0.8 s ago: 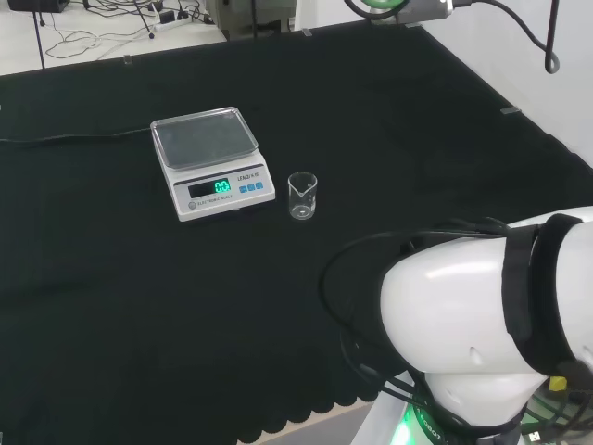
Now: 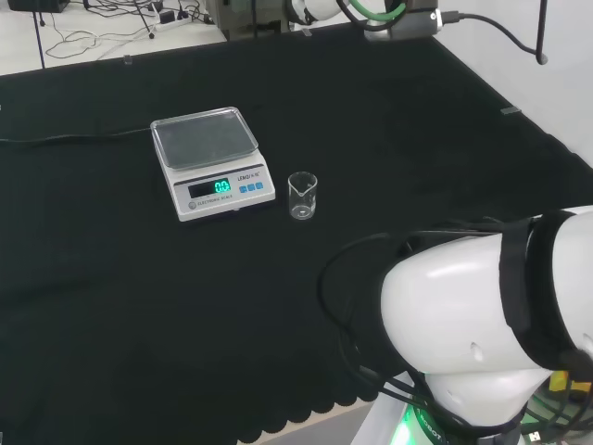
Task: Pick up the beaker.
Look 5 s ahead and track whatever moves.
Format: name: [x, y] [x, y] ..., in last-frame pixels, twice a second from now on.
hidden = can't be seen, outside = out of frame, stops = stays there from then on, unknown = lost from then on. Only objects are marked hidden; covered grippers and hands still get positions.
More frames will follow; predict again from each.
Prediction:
robot's hand: outside [306, 12] [319, 44] [353, 64] [338, 99] [313, 113] [299, 122] [290, 129] [281, 151] [277, 155] [273, 167]

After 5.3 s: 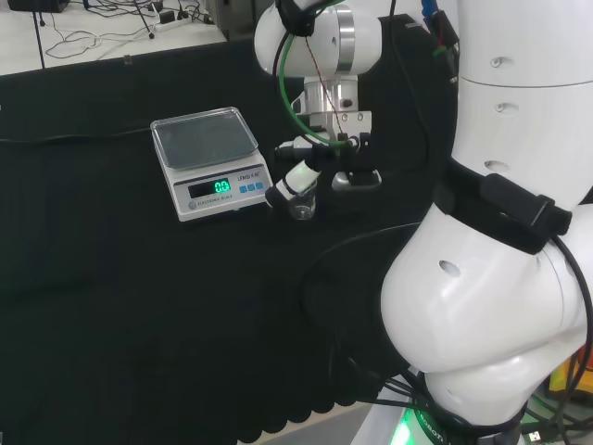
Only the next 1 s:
robot's hand: [273, 176] [278, 195] [295, 199]

